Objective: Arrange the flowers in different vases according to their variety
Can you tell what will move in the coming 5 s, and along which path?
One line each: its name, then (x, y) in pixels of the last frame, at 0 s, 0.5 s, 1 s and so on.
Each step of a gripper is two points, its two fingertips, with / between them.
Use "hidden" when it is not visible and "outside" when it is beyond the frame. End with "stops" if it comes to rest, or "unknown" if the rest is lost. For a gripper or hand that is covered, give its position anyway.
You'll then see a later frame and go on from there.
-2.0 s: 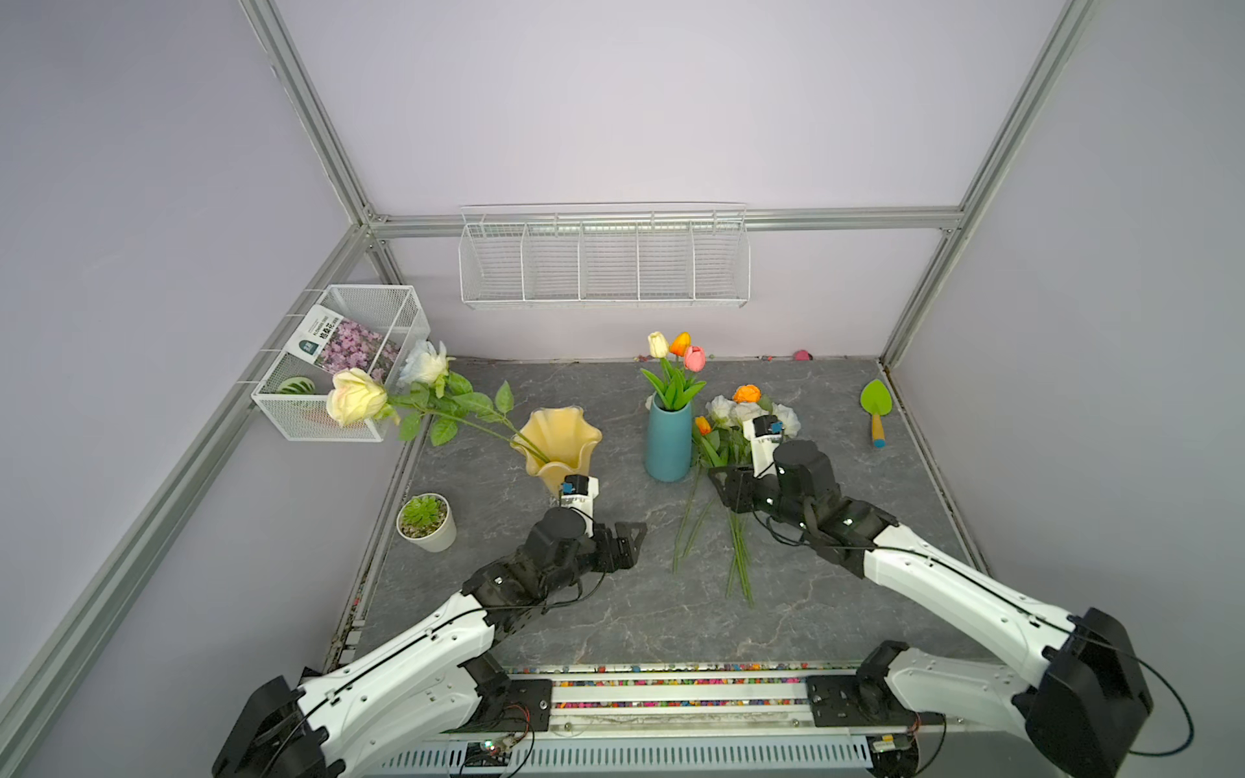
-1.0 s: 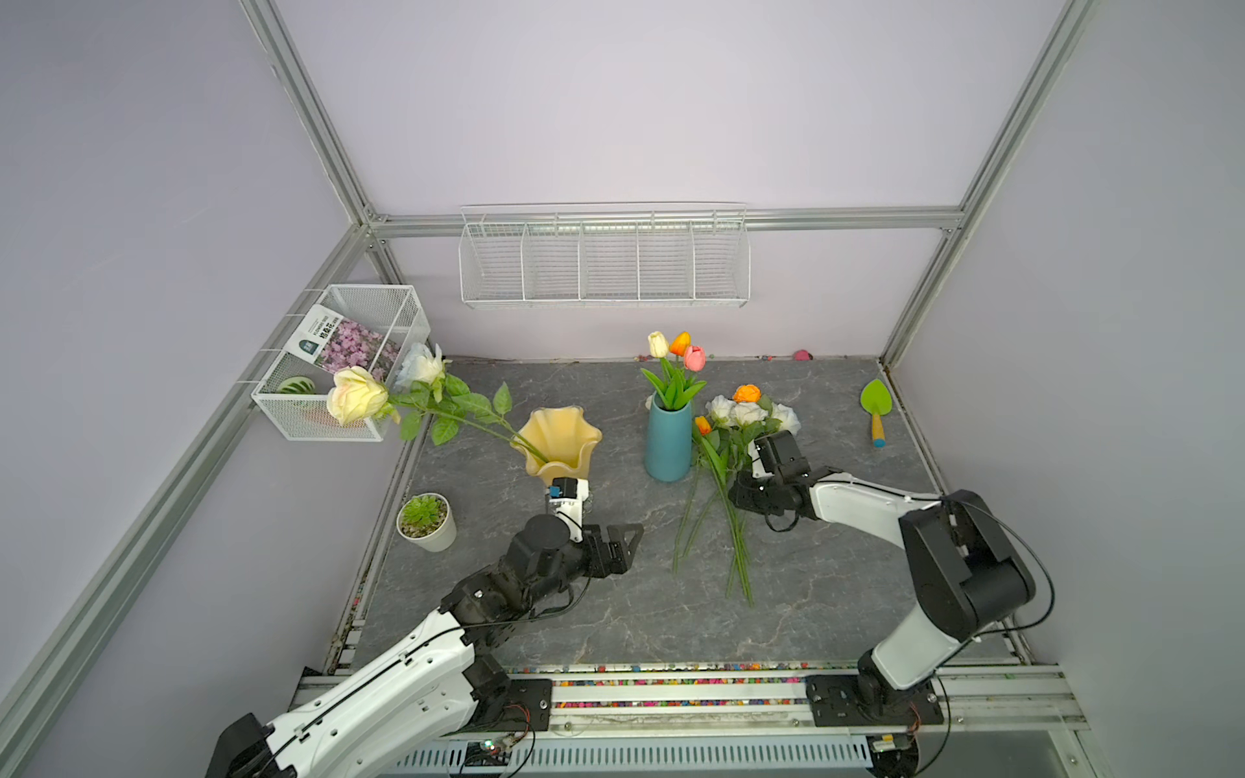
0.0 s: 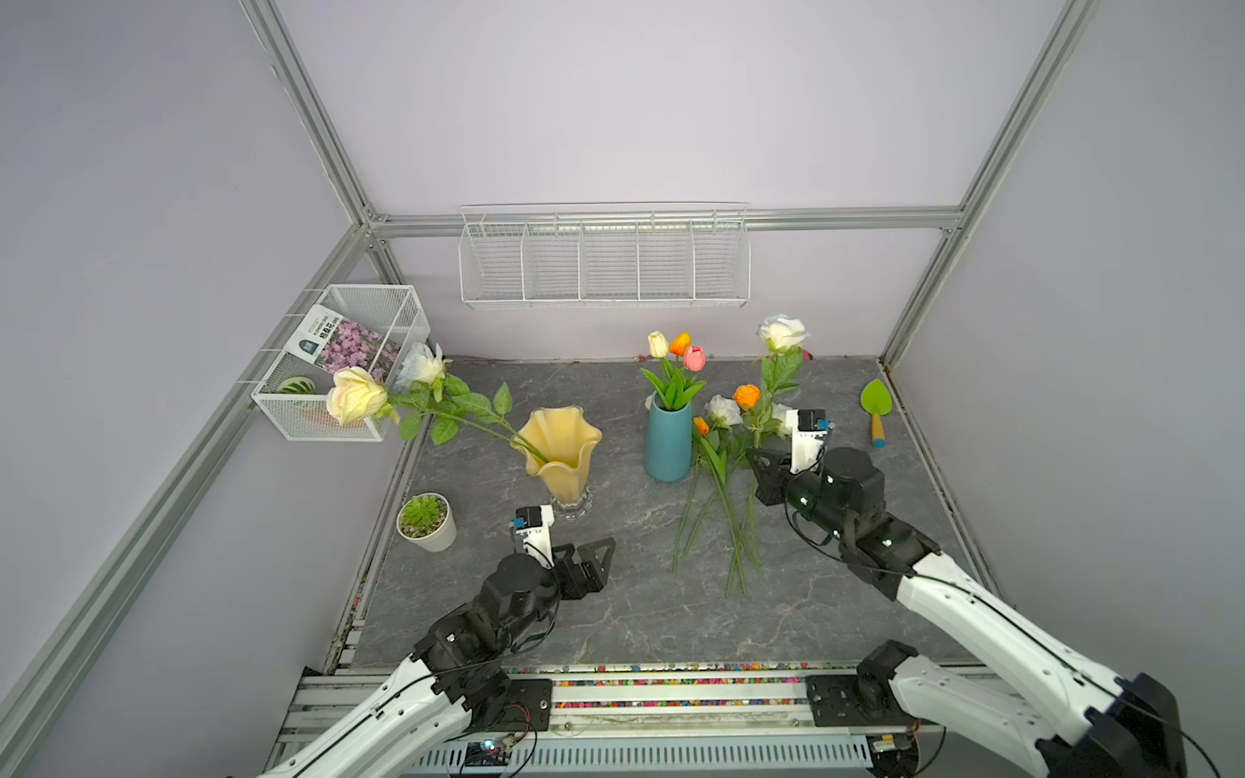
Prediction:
white rose with blue tint: (765, 428) (693, 333) (552, 294) (516, 366) (482, 405) stops
orange tulip: (722, 482) (722, 482) (722, 482) (722, 482) (722, 482) (722, 482) (722, 482) (722, 482) (722, 482) (731, 485) (749, 494)
robot's left gripper: (573, 547)/(613, 542) (569, 548)/(608, 543) (564, 552)/(601, 547) (560, 554)/(597, 548) (561, 556)/(601, 550) (594, 550)/(637, 548) (626, 543)/(671, 544) (624, 544)/(669, 544) (616, 544)/(663, 544) stops
robot's right gripper: (747, 449)/(748, 449) (655, 372)/(656, 371) (532, 332)/(533, 331) (515, 410)/(523, 401) (541, 394)/(560, 373) (677, 442)/(702, 433) (735, 481)/(748, 482) (723, 506)/(733, 507) (721, 502)/(728, 503) (722, 502)/(722, 502) (748, 521)/(749, 522)

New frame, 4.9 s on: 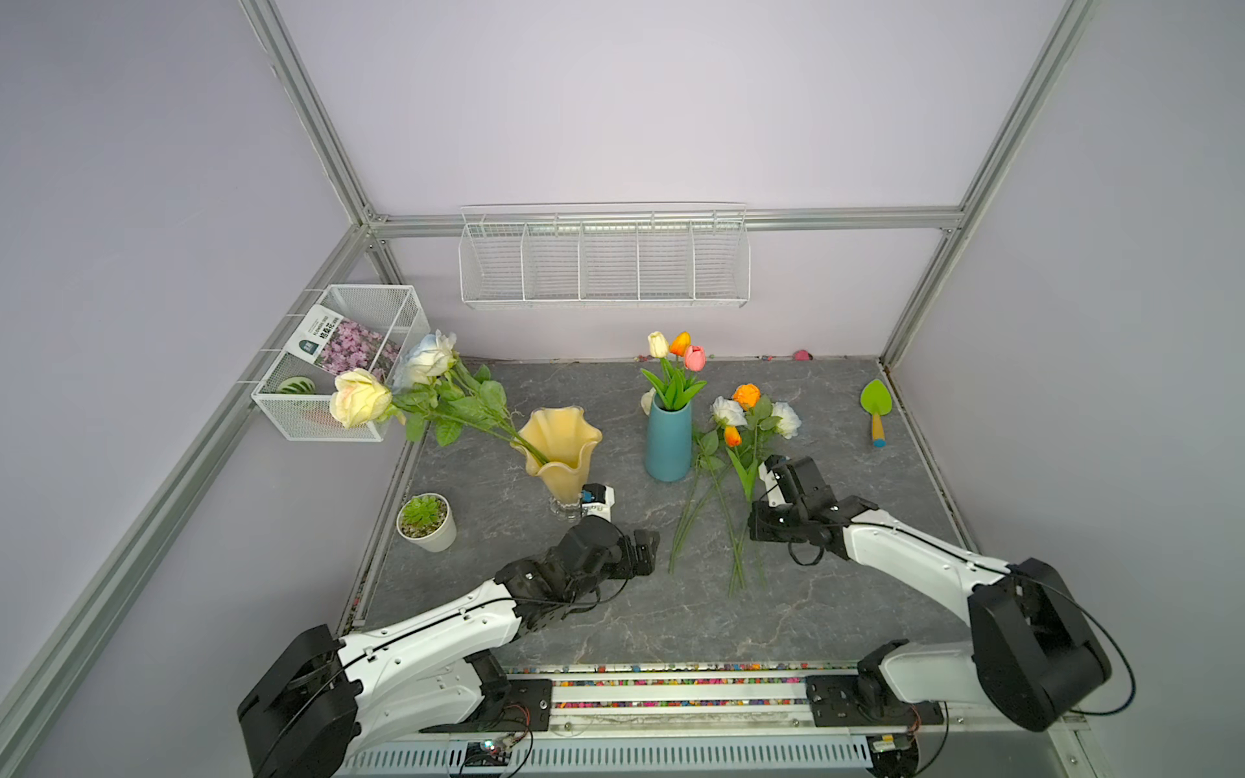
orange tulip: (749, 494) (749, 490) (741, 414) (694, 317) (658, 320) (658, 318) (667, 317) (665, 370) (661, 397) stops
robot's left gripper: (611, 538)/(658, 537) (608, 540)/(654, 538) (604, 541)/(650, 539) (601, 540)/(647, 537) (595, 538)/(640, 535) (592, 539)/(638, 536) (593, 541)/(638, 538) (596, 542)/(643, 540) (658, 526)/(707, 535) (725, 511)/(765, 519) (712, 505)/(740, 506)
robot's right gripper: (746, 521)/(747, 521) (744, 515)/(745, 515) (743, 459)/(743, 459) (685, 369)/(685, 369) (657, 350)/(657, 350) (660, 359)/(660, 359) (670, 335)/(671, 335) (667, 383)/(688, 376) (768, 407)/(797, 409) (825, 459)/(857, 469) (826, 463)/(857, 473)

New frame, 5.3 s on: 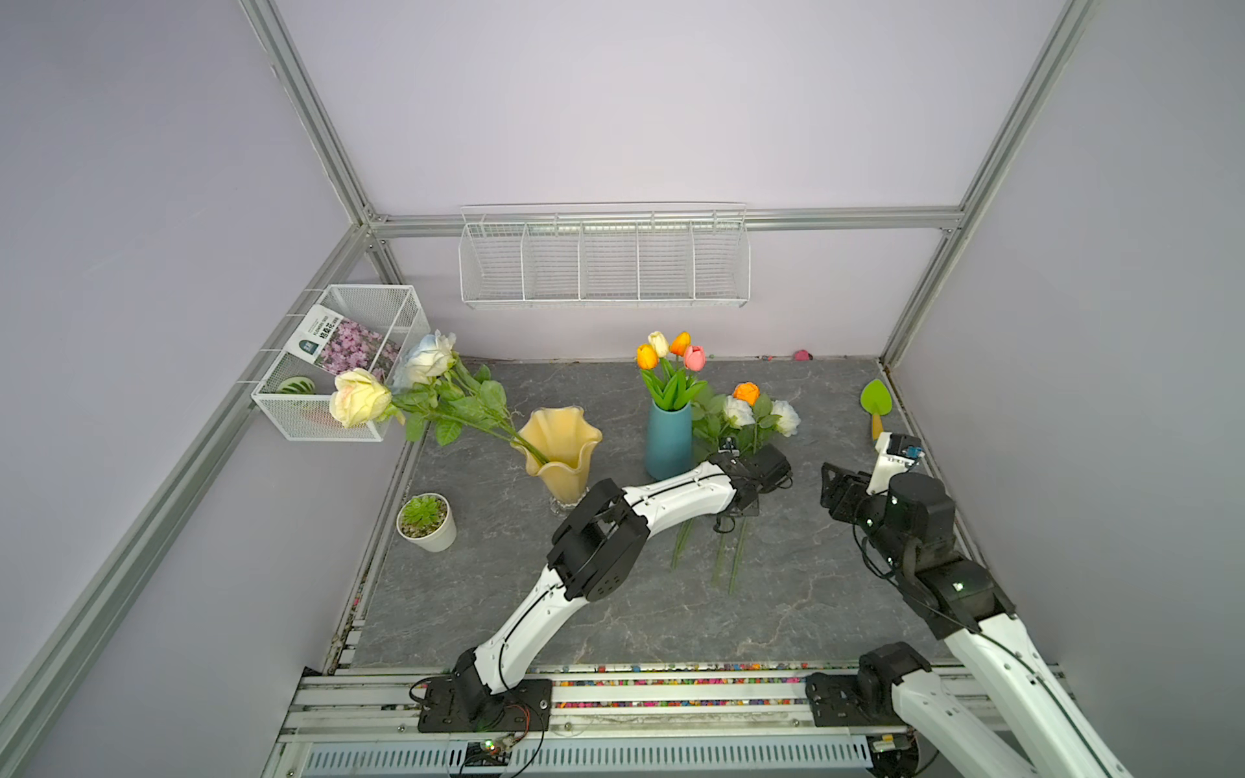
cream rose: (710, 461) (741, 447) (747, 379) (552, 245) (507, 272) (495, 348) (485, 424) (480, 430) (473, 481) (454, 488) (457, 488)
orange rose: (749, 469) (749, 469) (751, 469) (751, 469) (751, 469) (751, 469) (751, 469) (751, 469) (751, 469) (754, 470) (770, 449)
robot's left gripper: (728, 503)/(731, 503) (748, 504)/(752, 505) (724, 465)/(728, 467) (596, 356)/(601, 357) (561, 376)/(565, 376) (539, 407)/(555, 405) (529, 407)/(566, 402) (536, 446)/(577, 443) (552, 481)/(591, 478) (573, 496)/(610, 496) (596, 508)/(633, 510)
robot's right gripper: (824, 465)/(855, 475) (829, 466)/(860, 477) (850, 470)/(882, 484) (838, 472)/(870, 484) (831, 472)/(862, 483) (824, 471)/(855, 482) (813, 470)/(843, 481) (772, 486)/(796, 497) (749, 472)/(767, 480) (750, 472)/(755, 475) (772, 462)/(774, 463)

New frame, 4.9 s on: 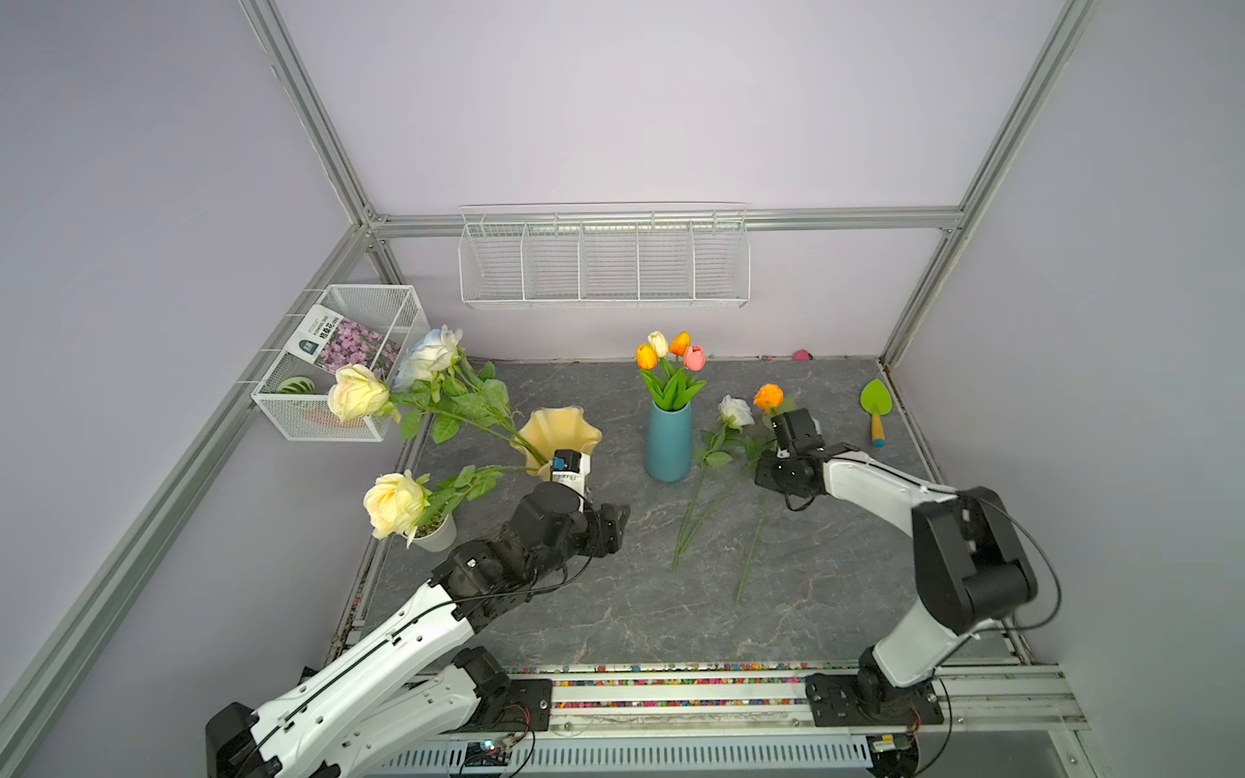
orange rose: (763, 473) (774, 385) (668, 314) (563, 243) (508, 282) (484, 370) (494, 361) stops
robot's left gripper: (591, 507)/(628, 509) (597, 513)/(633, 516) (594, 552)/(626, 551) (593, 549)/(625, 548) (593, 547)/(625, 545) (598, 548)/(631, 547) (634, 538)/(667, 541) (646, 541)/(679, 545) (641, 540)/(674, 544) (638, 539)/(672, 544) (664, 512)/(699, 518)
robot's right gripper: (766, 477)/(767, 477) (769, 417)/(770, 417) (681, 338)/(683, 338) (562, 290)/(563, 290) (526, 333)/(528, 332) (552, 387)/(573, 366) (710, 445)/(732, 442) (741, 462)/(755, 468) (730, 475)/(742, 482) (728, 482)/(739, 489) (736, 483)/(737, 484)

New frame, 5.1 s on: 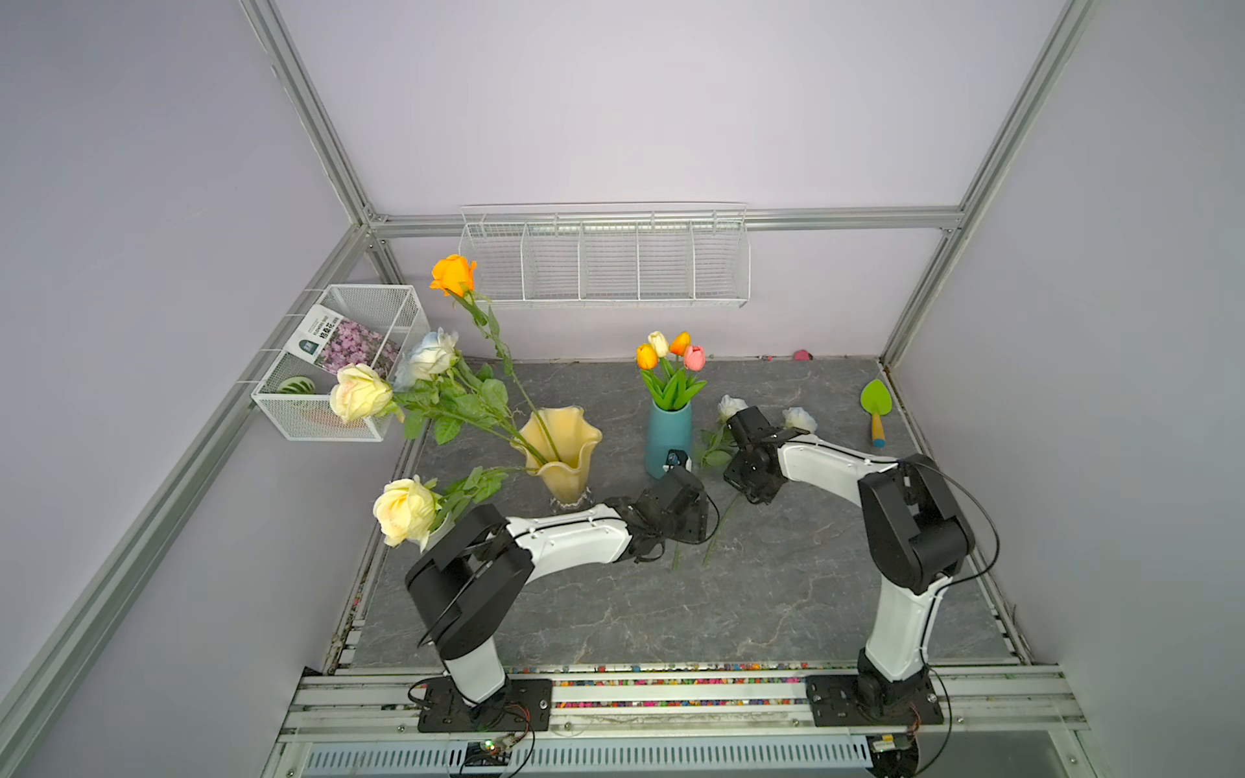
white rose with blue tint: (712, 469) (712, 469) (713, 469) (703, 485) (670, 473) (624, 421) (576, 328) (540, 286) (538, 328) (513, 379) (519, 377)
white rose with blue tint: (753, 473) (789, 471) (812, 445) (817, 405) (822, 369) (831, 349) (841, 355) (850, 369) (840, 375) (825, 368) (763, 344)
robot's left gripper: (673, 508)/(707, 515) (692, 498)/(718, 505) (698, 488)/(712, 493) (688, 506)/(692, 507) (662, 504)/(666, 505) (612, 475)/(616, 476) (573, 385)/(578, 385) (549, 338)/(554, 337) (546, 362)/(550, 361) (519, 371)/(563, 363) (547, 391)/(593, 398)
robot's right gripper: (741, 486)/(742, 487) (772, 486)/(774, 487) (793, 469)/(795, 469) (788, 444)/(789, 445) (796, 402)/(797, 402) (791, 391)/(792, 391) (799, 402)/(800, 402) (809, 415)/(810, 415) (803, 422)/(804, 422) (797, 419)/(798, 419) (741, 392)/(742, 392)

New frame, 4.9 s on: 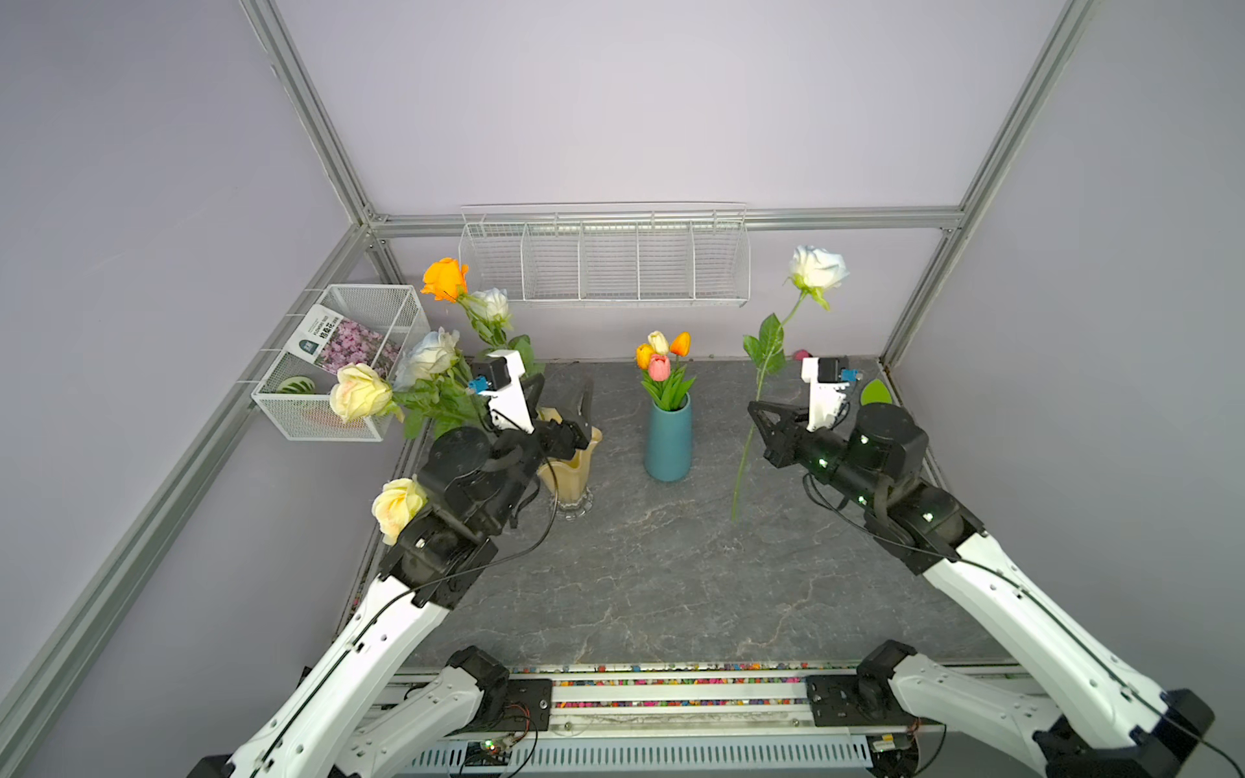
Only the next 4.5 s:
white rose with blue tint: (776, 354) (679, 282) (592, 274) (546, 330) (542, 377) stops
robot's left gripper: (543, 377)/(591, 382) (559, 486)/(592, 493) (555, 536)/(582, 527) (498, 542)/(537, 512) (469, 526)/(509, 494) (460, 504)/(508, 478) (447, 502)/(499, 481) (456, 479)/(507, 464) (468, 466)/(518, 456) (469, 465)/(519, 455)
robot's right gripper: (750, 401)/(751, 401) (660, 336)/(661, 336) (568, 314)/(569, 313) (536, 361)/(537, 361) (539, 413)/(559, 392) (642, 435)/(685, 404) (794, 466)/(848, 468) (821, 477)/(873, 487) (804, 465)/(853, 469) (803, 462)/(851, 465)

